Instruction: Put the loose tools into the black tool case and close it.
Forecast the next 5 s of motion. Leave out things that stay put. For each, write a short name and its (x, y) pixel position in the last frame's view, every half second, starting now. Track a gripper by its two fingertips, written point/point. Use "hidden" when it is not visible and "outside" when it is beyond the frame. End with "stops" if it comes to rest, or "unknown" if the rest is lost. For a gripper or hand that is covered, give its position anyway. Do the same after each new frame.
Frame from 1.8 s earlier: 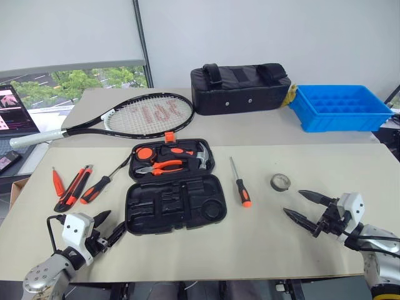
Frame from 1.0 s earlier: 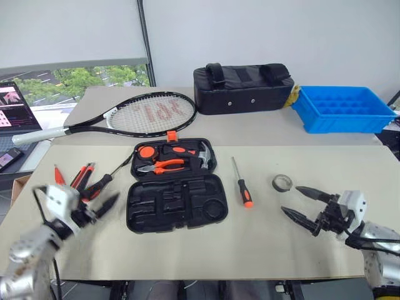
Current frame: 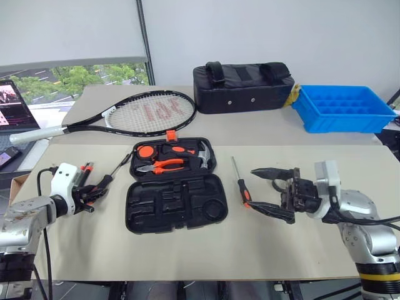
black tool case: (176, 186) (176, 186) (176, 186) (176, 185) (174, 181) (173, 178) (174, 178) (174, 178) (174, 178) stops
black and orange screwdriver: (104, 179) (87, 107) (119, 140) (151, 172) (161, 182) (160, 180) (162, 179) (161, 179) (162, 179) (162, 179) (166, 176)
left gripper: (96, 186)/(108, 189) (74, 119)/(89, 123) (105, 146)/(114, 151) (136, 173)/(139, 179) (152, 161)/(155, 180) (160, 160)/(162, 174) (166, 171)/(166, 175) (170, 165)/(171, 169) (167, 169)/(168, 172) (163, 175)/(163, 179) (166, 174)/(166, 178)
right gripper: (251, 172)/(246, 202) (262, 164)/(256, 193) (267, 165)/(259, 193) (272, 165)/(262, 193) (273, 166)/(263, 194) (271, 167)/(261, 194) (270, 166)/(260, 193) (270, 167)/(259, 194) (270, 168)/(260, 195) (269, 169)/(260, 197) (269, 171)/(261, 199)

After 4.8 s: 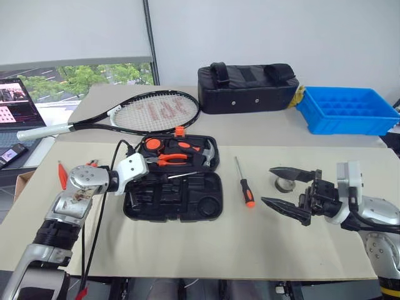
black tool case: (175, 178) (178, 174) (181, 171) (177, 171) (179, 172) (177, 172) (174, 172) stops
black and orange screwdriver: (164, 178) (169, 174) (172, 171) (171, 171) (173, 172) (172, 172) (170, 173) stops
black and orange screwdriver: (245, 184) (247, 184) (248, 184) (245, 184) (245, 184) (245, 173) (244, 159) (233, 150) (188, 161) (184, 171) (182, 176)
orange and black utility knife: (79, 182) (81, 181) (82, 181) (79, 182) (82, 182) (79, 184) (75, 185) (71, 186) stops
left gripper: (163, 177)/(163, 181) (170, 170)/(170, 173) (176, 164)/(177, 167) (179, 165)/(180, 167) (182, 167)/(182, 170) (173, 165)/(174, 175) (163, 162)/(164, 182) (148, 160)/(151, 187) (122, 161)/(133, 185) (113, 162)/(125, 187) (108, 161)/(122, 185)
right gripper: (269, 170)/(261, 198) (269, 171)/(261, 199) (270, 172)/(261, 200) (270, 171)/(261, 199) (269, 171)/(261, 198) (264, 166)/(255, 187) (257, 161)/(250, 173) (242, 157)/(237, 163) (201, 157)/(201, 170) (195, 160)/(195, 179) (193, 158)/(194, 180)

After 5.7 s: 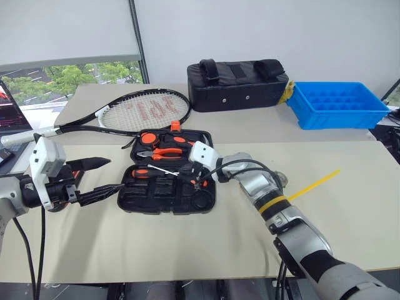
orange tester pen: hidden hidden hidden hidden (54, 179) (54, 178) (53, 177) (41, 135) (139, 153) (160, 178) (157, 182)
orange and black utility knife: (67, 188) (67, 188) (67, 188) (68, 187) (70, 186) (70, 186) (70, 186) (76, 182) hidden hidden hidden
left gripper: (111, 161)/(125, 184) (111, 161)/(126, 184) (109, 160)/(124, 183) (76, 165)/(98, 179) (29, 180)/(56, 177) (38, 179)/(57, 177) (47, 177)/(59, 176) (38, 137)/(47, 138) (134, 150)/(136, 158) (156, 174)/(157, 183) (154, 178)/(155, 186)
right gripper: (180, 168)/(177, 177) (173, 162)/(172, 167) (170, 168)/(169, 171) (178, 158)/(175, 172) (197, 142)/(194, 170) (197, 143)/(193, 173) (196, 145)/(193, 175) (200, 144)/(195, 173) (222, 156)/(218, 184) (233, 165)/(228, 193) (232, 165)/(227, 193)

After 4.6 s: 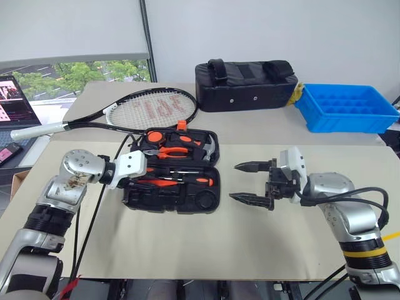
left gripper: (156, 179)/(156, 187) (154, 178)/(155, 186) (156, 177)/(157, 186) (159, 171)/(160, 179) (165, 163)/(166, 168) (169, 162)/(171, 165) (161, 176)/(162, 179) (164, 178)/(165, 181) (122, 180)/(135, 182) (81, 182)/(104, 183) (74, 185)/(91, 184)
right gripper: (234, 167)/(229, 194) (232, 165)/(227, 193) (231, 164)/(226, 192) (229, 165)/(224, 193) (227, 166)/(223, 194) (226, 168)/(222, 196) (225, 169)/(221, 197) (227, 167)/(223, 196) (223, 160)/(218, 187) (218, 152)/(214, 179) (217, 151)/(213, 178)

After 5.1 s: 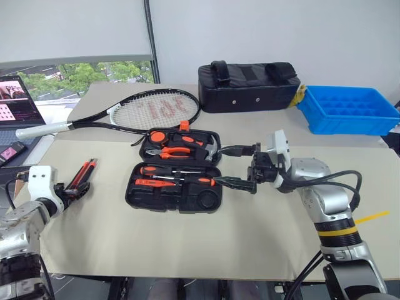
orange and black utility knife: (78, 181) (73, 175) (164, 155) (161, 187) (161, 197) (161, 199) stops
left gripper: (74, 186)/(89, 184) (67, 178)/(84, 178) (157, 151)/(160, 167) (153, 179)/(156, 197) (159, 186)/(161, 200) (170, 186)/(171, 192) (175, 188)/(176, 193) (175, 193)/(177, 199) (176, 198)/(177, 206) (163, 165)/(162, 194) (168, 163)/(165, 196)
right gripper: (217, 151)/(212, 179) (217, 149)/(212, 178) (230, 152)/(225, 179) (234, 157)/(231, 185) (234, 159)/(231, 187) (233, 159)/(229, 187) (235, 158)/(231, 186) (241, 155)/(235, 182) (247, 153)/(239, 179) (279, 176)/(269, 195) (284, 180)/(276, 194)

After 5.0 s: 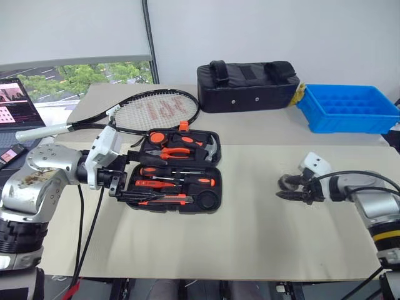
black and orange screwdriver: (173, 171) (169, 172) (169, 172) (169, 172) (169, 172) (169, 172) (169, 172) (169, 172) (166, 172) stops
roll of tape: (288, 183) (279, 180) (217, 190) (202, 197) (201, 199) (202, 199) (204, 199) (204, 199) (203, 199) (204, 199) (206, 199)
left gripper: (168, 163)/(165, 196) (168, 163)/(167, 195) (156, 167)/(154, 199) (152, 175)/(152, 208) (150, 173)/(151, 206) (147, 172)/(149, 203) (146, 172)/(148, 204) (128, 150)/(138, 164) (129, 146)/(133, 150) (133, 144)/(135, 147) (135, 144)/(137, 148)
right gripper: (284, 180)/(276, 194) (277, 180)/(274, 184) (214, 193)/(211, 199) (201, 199)/(199, 207) (194, 191)/(195, 213) (185, 186)/(184, 207) (184, 196)/(183, 202) (203, 154)/(203, 157) (208, 144)/(208, 147) (209, 145)/(209, 149) (210, 147)/(210, 150)

